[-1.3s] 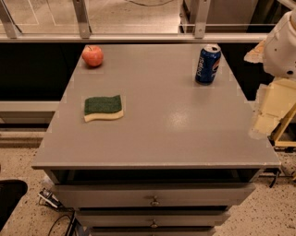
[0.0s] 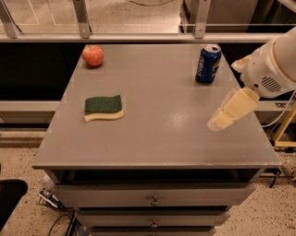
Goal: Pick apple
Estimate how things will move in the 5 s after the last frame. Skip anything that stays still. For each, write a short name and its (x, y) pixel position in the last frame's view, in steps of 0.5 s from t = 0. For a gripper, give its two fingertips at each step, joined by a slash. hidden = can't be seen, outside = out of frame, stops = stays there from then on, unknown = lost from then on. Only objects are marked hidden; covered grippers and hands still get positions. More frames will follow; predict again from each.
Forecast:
robot gripper with cream fingers: (212, 126)/(233, 65) (189, 103)/(219, 50) (165, 80)/(205, 34) (164, 72)/(207, 27) (154, 66)/(197, 23) (128, 61)/(171, 24) (105, 58)/(148, 27) (91, 61)/(132, 33) (81, 65)/(119, 39) (79, 68)/(116, 43) (77, 66)/(110, 44)

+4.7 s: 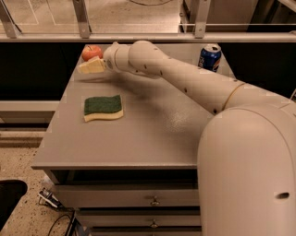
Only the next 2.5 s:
robot gripper with cream fingers: (78, 69)/(114, 44) (77, 65)/(108, 43) (78, 62)/(101, 45) (79, 61)/(94, 47) (80, 58)/(92, 47) (80, 57)/(92, 45)

